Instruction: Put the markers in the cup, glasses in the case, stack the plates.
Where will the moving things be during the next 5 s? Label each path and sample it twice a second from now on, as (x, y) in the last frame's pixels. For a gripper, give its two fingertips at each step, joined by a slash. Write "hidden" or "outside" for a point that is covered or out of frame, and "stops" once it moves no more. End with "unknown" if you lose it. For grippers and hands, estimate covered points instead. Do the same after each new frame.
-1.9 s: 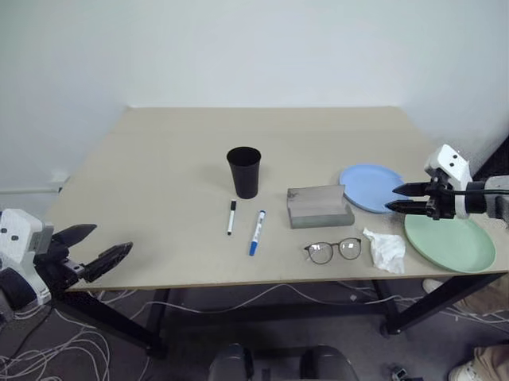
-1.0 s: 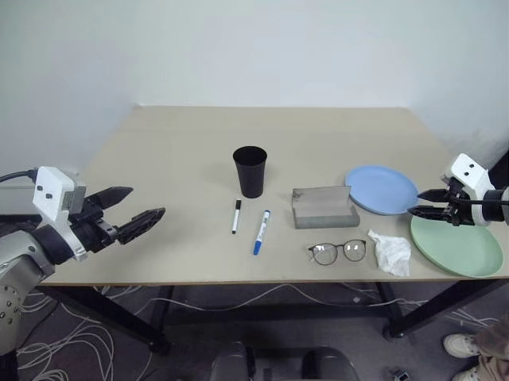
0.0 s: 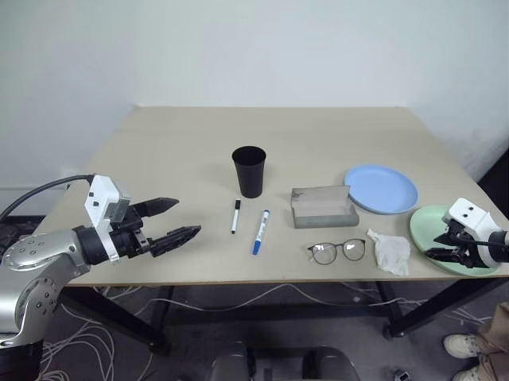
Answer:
green plate: (457, 242) (457, 241) (451, 228) (425, 183) (401, 172) (380, 177) (368, 179) (360, 178) stops
crumpled white tissue: (391, 253) (391, 253) (387, 248) (383, 245) (383, 246) (382, 245) (382, 244) (374, 241) (372, 240) (371, 239) (373, 221)
dark-framed glasses: (338, 252) (338, 252) (336, 248) (331, 246) (332, 247) (331, 246) (330, 246) (324, 244) stops
gray glasses case: (324, 208) (324, 208) (322, 205) (316, 204) (317, 204) (316, 204) (315, 203) (308, 202) stops
black-capped marker: (236, 217) (236, 217) (235, 215) (229, 216) (229, 216) (228, 216) (227, 216) (221, 217) stops
blue-capped marker: (261, 233) (261, 233) (260, 230) (255, 231) (255, 231) (254, 231) (253, 231) (247, 231) stops
left gripper: (180, 201)/(201, 227) (180, 201)/(201, 227) (177, 199)/(199, 225) (176, 198)/(199, 224) (174, 199)/(198, 225) (171, 201)/(196, 226) (169, 202)/(195, 227) stops
right gripper: (433, 240)/(424, 252) (426, 242)/(420, 256) (425, 233)/(422, 240) (405, 202)/(403, 207) (384, 192)/(382, 198) (367, 191)/(365, 198) (360, 177)/(352, 190) (371, 215)/(367, 230) (363, 231)/(358, 244) (363, 236)/(360, 243) (368, 222)/(365, 227)

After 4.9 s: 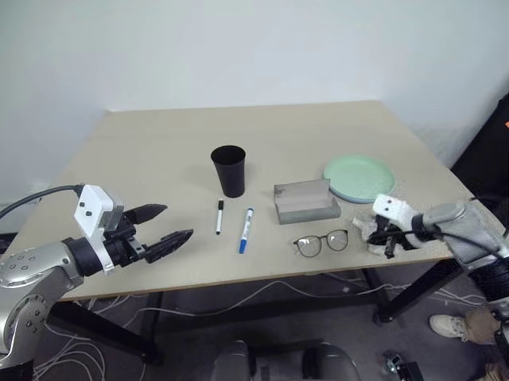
crumpled white tissue: (374, 236) (369, 160) (358, 173) (355, 178) (355, 178) (355, 178) (355, 178) (355, 178) (353, 177) (350, 177) (355, 178)
dark-framed glasses: (322, 243) (317, 240) (317, 240) (318, 240) (319, 240) (319, 240) (319, 240) (319, 240) (318, 237) (315, 190) (308, 177)
left gripper: (168, 206)/(194, 231) (168, 203)/(194, 228) (168, 204)/(195, 228) (200, 193)/(224, 218) (264, 197)/(279, 223) (307, 216)/(315, 243) (319, 228)/(324, 249) (321, 233)/(324, 243) (322, 232)/(323, 237) (317, 191)/(317, 194) (313, 179)/(313, 182)
right gripper: (369, 237)/(367, 241) (362, 164)/(360, 168) (360, 161)/(357, 166) (362, 175)/(361, 186) (365, 190)/(365, 205) (366, 199)/(365, 214) (366, 203)/(364, 217) (366, 203)/(364, 216) (365, 203)/(362, 217) (362, 202)/(360, 215) (358, 203)/(355, 217)

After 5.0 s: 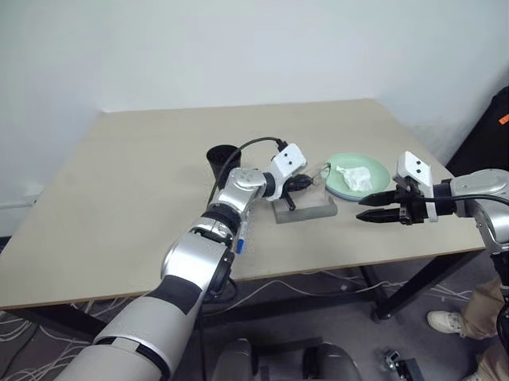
dark-framed glasses: (308, 177) (303, 199) (298, 212) (301, 225) (301, 228) (301, 229) (301, 229) hidden hidden hidden hidden
gray glasses case: (304, 201) (303, 201) (300, 210) (302, 220) (302, 222) (302, 222) (302, 222) (303, 228) (304, 233) stops
left gripper: (313, 179)/(313, 182) (307, 199)/(308, 202) (300, 211)/(302, 215) (303, 223)/(305, 227) (297, 207)/(298, 210) (287, 183)/(288, 186) (287, 189)/(287, 191) (291, 211)/(292, 214) (281, 209)/(288, 217) (262, 188)/(279, 203) (221, 200)/(247, 209)
right gripper: (358, 203)/(355, 217) (357, 205)/(353, 219) (356, 205)/(352, 219) (355, 205)/(352, 219) (353, 204)/(350, 218) (349, 202)/(347, 216) (348, 202)/(345, 216) (347, 202)/(345, 215) (345, 201)/(343, 215) (343, 201)/(340, 215) (340, 201)/(338, 215)

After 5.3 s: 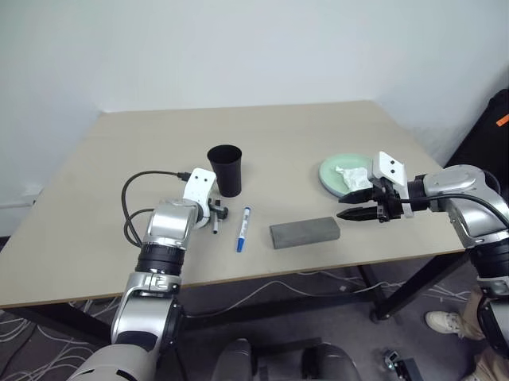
black-capped marker: (216, 217) (215, 216) (222, 220) (250, 167) (253, 113) (228, 110) (224, 112) hidden (227, 171) stops
left gripper: (199, 208)/(227, 211) (207, 209)/(223, 212) (223, 213)/(229, 218) (251, 162)/(257, 167) (253, 111)/(259, 114) (225, 110)/(233, 112) (214, 114)/(231, 115) (215, 130)/(247, 133) (235, 181)/(265, 184) (238, 215)/(266, 216) (228, 218)/(248, 220)

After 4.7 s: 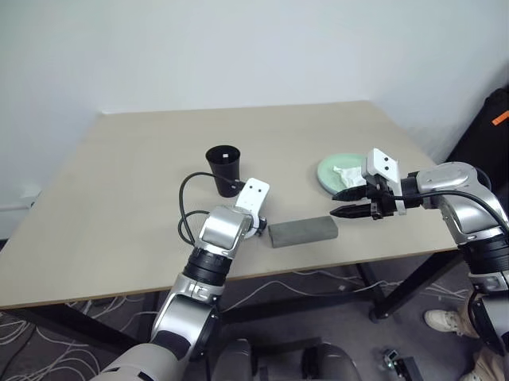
blue-capped marker: hidden hidden hidden hidden hidden (194, 218) (198, 174) (202, 131) (202, 139) (211, 157) (218, 171)
left gripper: (236, 221)/(263, 223) (223, 216)/(237, 218) (197, 212)/(204, 214) (190, 218)/(197, 220) (183, 223)/(190, 226) (189, 217)/(195, 222) (191, 172)/(194, 177) (194, 127)/(193, 132) (194, 130)/(195, 130) (197, 142)/(204, 131) (200, 151)/(211, 133)

